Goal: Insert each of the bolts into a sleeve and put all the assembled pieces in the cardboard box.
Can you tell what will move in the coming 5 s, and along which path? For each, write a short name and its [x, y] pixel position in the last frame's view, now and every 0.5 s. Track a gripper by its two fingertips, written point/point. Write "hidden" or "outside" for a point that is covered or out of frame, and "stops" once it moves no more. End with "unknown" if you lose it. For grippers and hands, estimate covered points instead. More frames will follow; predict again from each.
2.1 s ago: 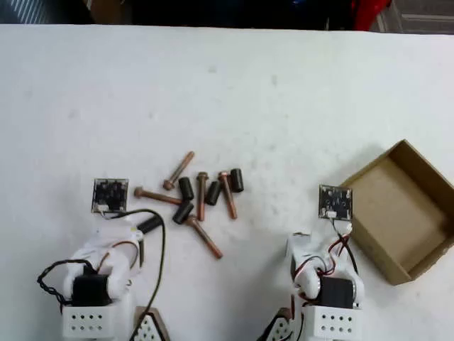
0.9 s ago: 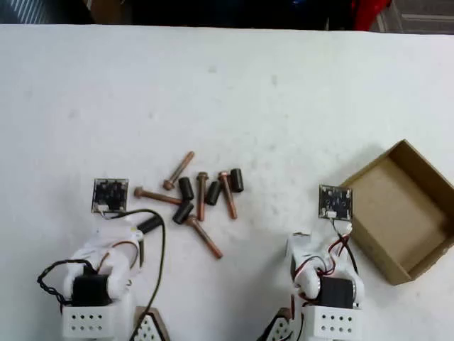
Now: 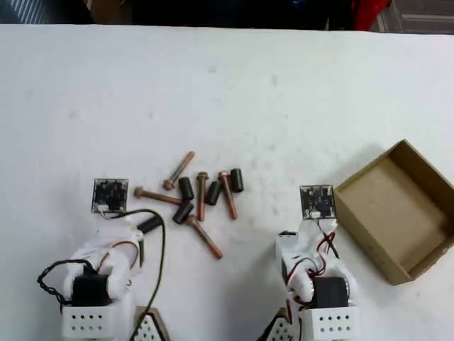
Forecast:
right gripper: [298, 234]/[305, 233] [298, 235]/[305, 234] [292, 216]/[306, 215] [298, 213]/[310, 211] [308, 204]/[320, 201] [307, 184]/[320, 181] [264, 178]/[281, 173] [231, 182]/[249, 175] [223, 188]/[244, 181] [224, 188]/[244, 180] [234, 181]/[249, 174]

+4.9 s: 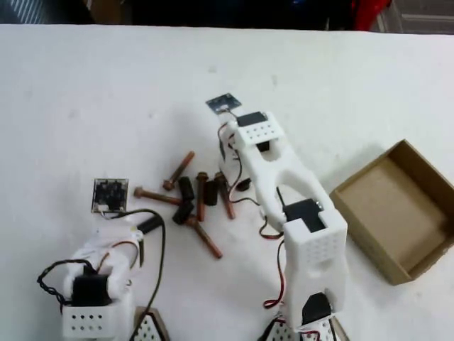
black sleeve: [240, 180] [248, 163] hidden hidden hidden hidden hidden [258, 176] [264, 177] [261, 182] [260, 183]
left gripper: [131, 233]/[123, 232] [131, 233]/[123, 232] [131, 233]/[123, 232] [131, 233]/[123, 232] [131, 233]/[123, 232] [131, 233]/[123, 232] [131, 233]/[123, 232] [131, 233]/[123, 232] [129, 227]/[122, 225] [125, 210]/[118, 208] [120, 191]/[112, 189]
right gripper: [233, 184]/[248, 177] [240, 167]/[255, 160] [251, 175]/[265, 166] [262, 182]/[275, 173] [261, 200]/[274, 190] [251, 191]/[265, 181] [246, 178]/[261, 171] [249, 174]/[265, 168] [254, 174]/[270, 169] [252, 179]/[267, 173] [251, 181]/[267, 175]

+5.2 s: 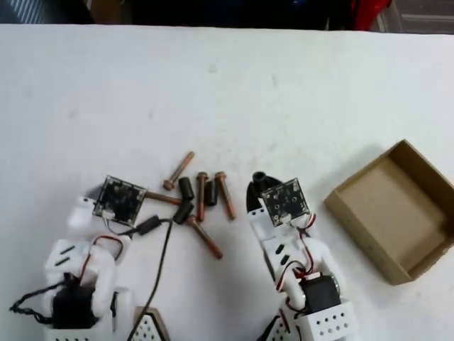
copper bolt: [157, 197] [157, 197] [157, 197] [157, 197] [157, 197] [158, 197] [158, 196] [159, 196] [154, 210] [155, 208] [144, 197]
copper bolt: [179, 170] [179, 170] [179, 170] [179, 170] [179, 170] [173, 170] [166, 170] [158, 170] stops
left gripper: [118, 184]/[109, 182] [121, 181]/[112, 180] [134, 183]/[122, 185] [152, 176]/[133, 186] [169, 172]/[135, 190] [169, 173]/[135, 194] [165, 175]/[134, 199] [161, 177]/[133, 203] [148, 199]/[139, 205] [151, 197]/[140, 203] [144, 185]/[134, 189]

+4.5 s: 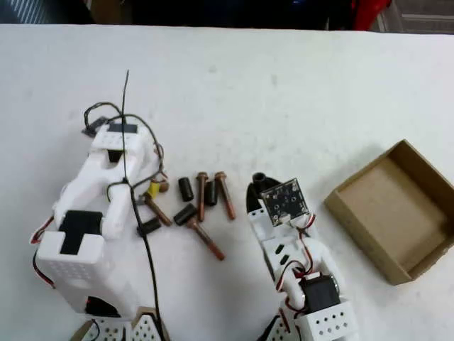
black sleeve: [260, 185] [260, 185] [260, 185] [253, 179] [242, 174] [219, 179] [210, 183] stops
copper bolt: [155, 208] [144, 197] [133, 186] [130, 176] [130, 169] hidden [157, 131] [175, 130] [198, 136] [205, 143] [203, 152]
left gripper: [151, 197]/[140, 203] [144, 185]/[134, 189] [137, 173]/[127, 174] [139, 166]/[128, 165] [144, 157]/[133, 155] [156, 142]/[143, 138] [169, 127]/[152, 121] [186, 125]/[168, 121] [210, 129]/[192, 127] [217, 136]/[198, 133] [213, 146]/[196, 144]
right gripper: [251, 183]/[267, 177] [251, 183]/[267, 177] [251, 183]/[267, 177] [244, 176]/[260, 172] [232, 171]/[249, 167] [209, 176]/[227, 169] [200, 181]/[218, 174] stops

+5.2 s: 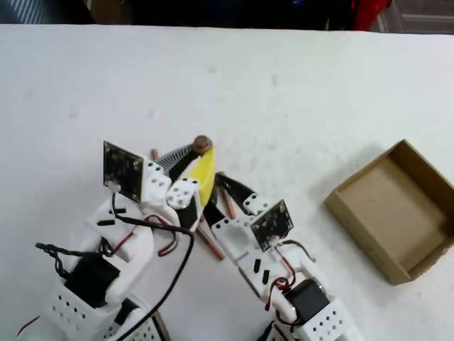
black sleeve: [209, 185] hidden hidden [205, 185] [205, 185] [212, 184] [235, 183] [264, 182] [288, 177] [353, 141] hidden
copper bolt: [202, 153] [202, 177] [203, 176] [205, 180] [205, 182] [213, 183] [237, 181] [265, 179] [289, 173] [353, 139] hidden
left gripper: [213, 148]/[195, 146] [212, 171]/[195, 169] [213, 171]/[196, 168] [229, 177]/[196, 167] [227, 168]/[188, 154] [195, 155]/[164, 144] [140, 154]/[130, 152] [122, 178]/[117, 175] [123, 195]/[118, 193] [131, 211]/[125, 209] [132, 212]/[126, 210]
right gripper: [199, 183]/[216, 175] [196, 185]/[213, 178] [196, 185]/[213, 177] [197, 185]/[214, 177] [197, 185]/[214, 177] [203, 182]/[220, 174] [225, 177]/[243, 170] [254, 175]/[272, 170] [277, 168]/[297, 165] [340, 136]/[360, 136] [383, 175]/[398, 180]

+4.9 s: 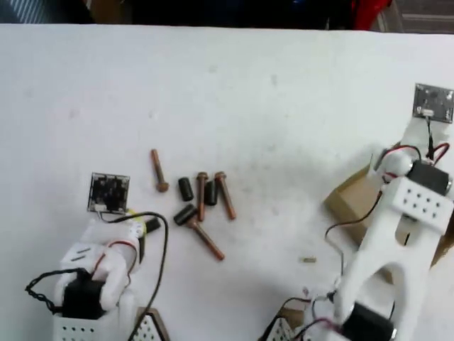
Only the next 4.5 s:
black sleeve: hidden hidden hidden [371, 197] hidden hidden [360, 196] stops
copper bolt: hidden hidden [375, 200] [371, 200] hidden hidden [361, 201] stops
left gripper: [131, 211]/[126, 209] [133, 217]/[127, 215] [133, 217]/[127, 215] [135, 220]/[128, 217] [130, 217]/[124, 216] [121, 216]/[115, 216] [113, 216]/[106, 217] stops
right gripper: [384, 169]/[399, 174] [378, 198]/[394, 202] [369, 195]/[389, 198] [365, 180]/[388, 182] [326, 175]/[345, 169] [268, 182]/[287, 174] [220, 191]/[238, 181] [206, 196]/[225, 187] [202, 199]/[221, 191] [203, 199]/[222, 191]

